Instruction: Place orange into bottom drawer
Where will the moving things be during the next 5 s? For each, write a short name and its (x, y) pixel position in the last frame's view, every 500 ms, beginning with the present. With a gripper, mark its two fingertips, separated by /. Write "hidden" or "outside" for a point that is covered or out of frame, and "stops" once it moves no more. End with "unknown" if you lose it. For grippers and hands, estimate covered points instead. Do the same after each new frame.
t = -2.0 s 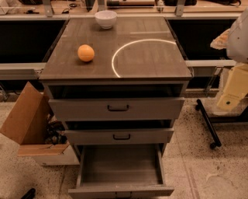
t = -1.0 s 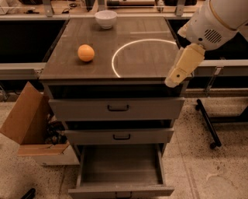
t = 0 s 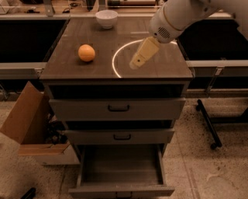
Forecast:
orange: (86, 53) (86, 53) (86, 53) (86, 53) (86, 53) (86, 53) (86, 53) (84, 53) (83, 51) (95, 53) (106, 61)
robot gripper: (132, 67)/(149, 28) (120, 65)/(139, 29) (108, 63)/(127, 31) (100, 63)/(117, 33) (89, 65)/(106, 37) (80, 65)/(97, 40) (77, 64)/(91, 42) (78, 59)/(83, 48) (77, 58)/(82, 46) (90, 60)/(95, 47) (100, 68)/(106, 55)

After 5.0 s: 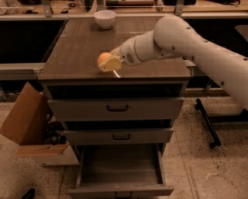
orange: (106, 61) (108, 64) (111, 71) (114, 84) (118, 98) (119, 111) (118, 124) (116, 140) (116, 150) (118, 154) (120, 159)
robot gripper: (100, 68)/(106, 55) (102, 71)/(108, 57) (105, 79)/(112, 63) (108, 92)/(116, 76) (112, 106)/(120, 89) (113, 119)/(122, 103) (112, 132)/(119, 115) (111, 148)/(117, 132) (111, 157)/(117, 141) (114, 161)/(119, 147) (116, 166)/(121, 152)

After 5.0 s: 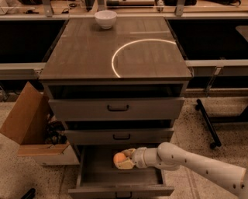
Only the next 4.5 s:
orange: (120, 159) (120, 162) (120, 163) (120, 164) (120, 164) (121, 165) (122, 169) stops
robot gripper: (116, 166)/(121, 152) (116, 168)/(121, 156) (116, 169)/(121, 157) (117, 170)/(122, 158) (116, 170)/(121, 158) (116, 169)/(125, 156) (115, 172)/(131, 154) (121, 174)/(137, 153) (127, 177)/(144, 154) (131, 180)/(148, 155)

